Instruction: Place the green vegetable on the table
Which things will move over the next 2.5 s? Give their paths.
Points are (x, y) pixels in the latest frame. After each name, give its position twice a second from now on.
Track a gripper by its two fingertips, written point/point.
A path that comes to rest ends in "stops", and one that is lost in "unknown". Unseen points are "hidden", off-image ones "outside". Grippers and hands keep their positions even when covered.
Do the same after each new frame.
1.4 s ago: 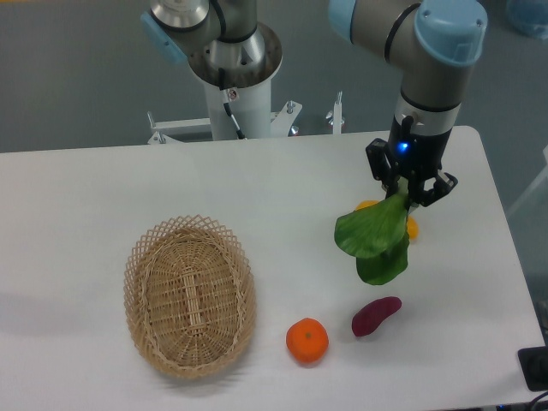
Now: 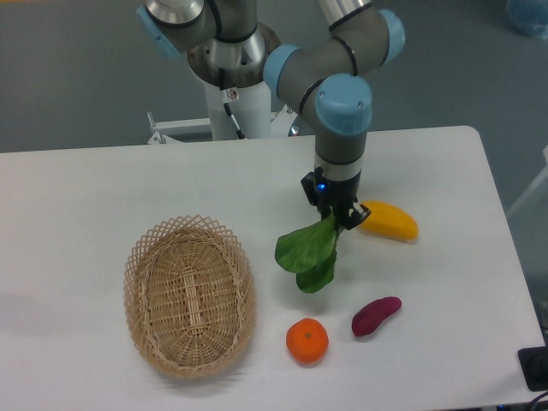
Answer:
green leafy vegetable (bok choy): (311, 252) (296, 257) (296, 261) stops
black two-finger gripper: (325, 218)/(342, 230) (310, 225)/(329, 238) (310, 222)/(340, 242) (310, 220)/(350, 247) (344, 214)/(393, 240) (376, 189)/(430, 217)

